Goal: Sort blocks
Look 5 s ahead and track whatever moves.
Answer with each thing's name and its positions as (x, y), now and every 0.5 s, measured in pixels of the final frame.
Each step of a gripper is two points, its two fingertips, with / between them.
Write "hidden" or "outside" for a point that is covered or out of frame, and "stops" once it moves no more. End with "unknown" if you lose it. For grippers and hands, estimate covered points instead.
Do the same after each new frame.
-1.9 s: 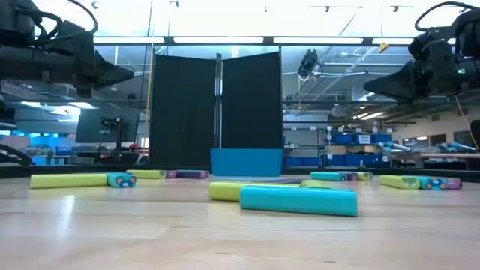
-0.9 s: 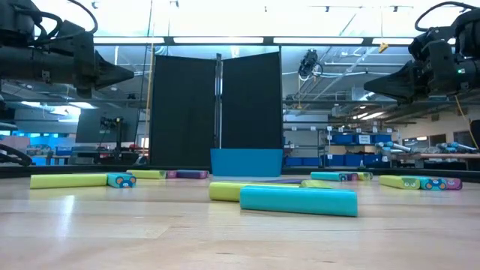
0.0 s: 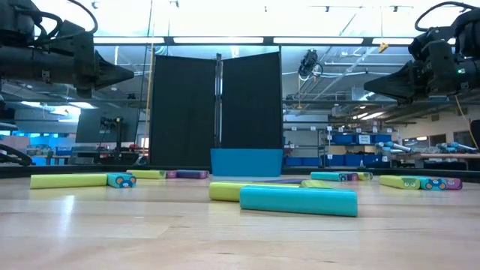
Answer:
lime green block: (146, 174) (146, 174) (146, 174) (146, 174) (146, 174) (146, 174) (146, 174) (146, 174) (146, 174) (137, 118) hidden
robot's left gripper: (134, 76)/(134, 75) (133, 65)/(133, 64) (133, 45)/(133, 44) (154, 53)/(154, 52) (156, 108)/(156, 107) (140, 126)/(140, 126) (137, 146)/(132, 145) (149, 170)/(141, 170) (142, 181)/(137, 182) (143, 123)/(139, 121) (91, 30)/(83, 19)

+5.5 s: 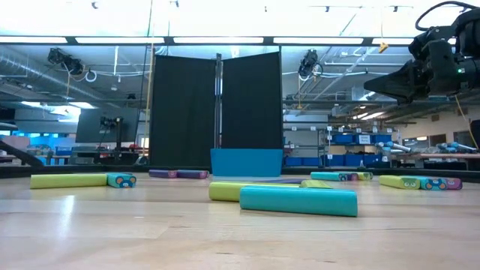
robot's left gripper: outside outside outside outside outside outside outside outside (26, 13)/(24, 11) (145, 21)/(145, 20) (177, 48)/(177, 47)
robot's right gripper: (364, 86)/(363, 87) (364, 86)/(363, 87) (364, 86)/(363, 87) (364, 86)/(363, 87) (364, 86)/(363, 87) (364, 86)/(363, 87) (364, 86)/(363, 87) (364, 86)/(363, 87) (364, 86)/(363, 87) (363, 82)/(363, 83) (372, 34)/(372, 35)

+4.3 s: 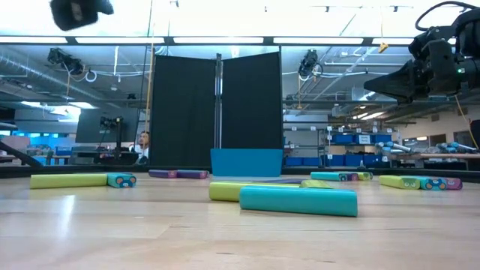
teal block: (359, 175) (359, 175) (359, 175) (359, 175) (359, 175) (359, 175) (361, 175) (363, 175) (396, 124) (437, 59) hidden
robot's left gripper: (116, 14)/(116, 13) (175, 39)/(175, 39) (183, 50)/(183, 49) (190, 57)/(190, 57) (190, 61)/(190, 61) (190, 63)/(190, 62) (190, 65)/(190, 64) stops
robot's right gripper: (364, 86)/(363, 87) (365, 55)/(365, 56) (373, 34)/(373, 36) (345, 69)/(346, 70) (344, 127)/(346, 128) (352, 163)/(362, 164) (352, 178)/(363, 178) (355, 179)/(360, 178) (363, 120)/(366, 121) (441, 58)/(436, 66) outside

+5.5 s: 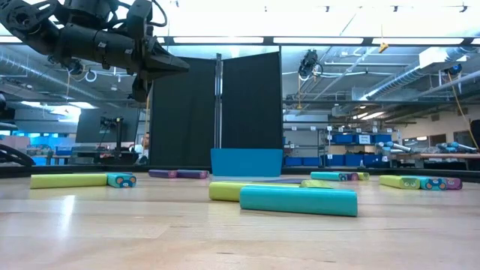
robot's left gripper: (189, 69)/(190, 68) (189, 70)/(189, 69) (189, 70)/(189, 69) (189, 70)/(189, 69) (189, 70)/(189, 69) (188, 74)/(188, 74) (186, 78)/(187, 77) (162, 95)/(162, 94) (157, 118)/(157, 118) (165, 143)/(161, 142) (168, 155)/(159, 154)
robot's right gripper: outside outside outside outside outside outside outside (351, 26)/(346, 36) (331, 27)/(328, 34) (338, 30)/(334, 37) (340, 33)/(336, 39)

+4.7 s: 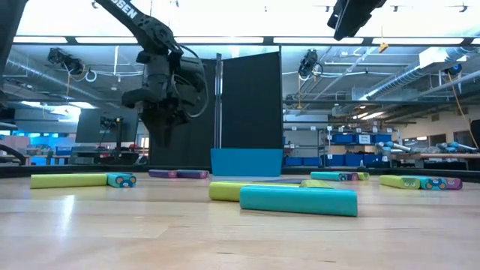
purple block: (163, 173) (162, 173) (162, 173) (161, 173) (170, 144) (194, 107) (207, 92) (209, 99) (229, 99) (237, 87) (235, 101)
robot's left gripper: (167, 148)/(160, 147) (170, 158)/(160, 157) (167, 169)/(156, 170) (154, 177)/(147, 177) (159, 158)/(155, 157) (192, 111)/(190, 108) (197, 101)/(195, 100) (203, 104)/(201, 103) (222, 105)/(224, 104) (239, 88)/(242, 86) (230, 103)/(233, 101)
robot's right gripper: (340, 33)/(336, 39) (340, 31)/(337, 36) (339, 31)/(336, 36) (337, 34)/(334, 39) (336, 36)/(334, 39) (274, 22)/(274, 23) (243, 54)/(244, 54) (232, 37)/(232, 37) (228, 28)/(228, 28) (239, 43)/(240, 44) (280, 30)/(281, 30)

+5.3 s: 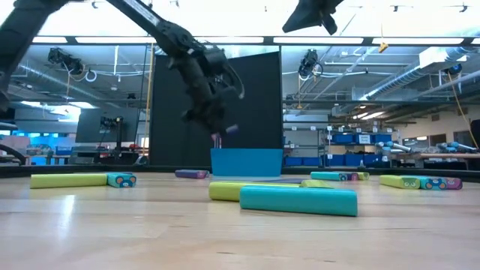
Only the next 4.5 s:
purple block: (225, 133) (233, 151) hidden hidden hidden hidden hidden hidden hidden hidden
robot's left gripper: (219, 137)/(224, 136) (227, 154)/(233, 152) (217, 158)/(223, 157) (215, 158)/(223, 157) (223, 148)/(232, 146) (243, 123)/(244, 123) (260, 102)/(260, 102) (276, 88)/(276, 88) (233, 66)/(233, 66) (207, 59)/(207, 59)
robot's right gripper: (284, 30)/(284, 31) (284, 35)/(284, 36) (284, 36)/(284, 36) (284, 36)/(284, 36) (284, 36)/(284, 36) (290, 29)/(290, 30) (299, 30)/(299, 31) (302, 38)/(302, 39) (316, 66)/(317, 66) (332, 115)/(336, 118)

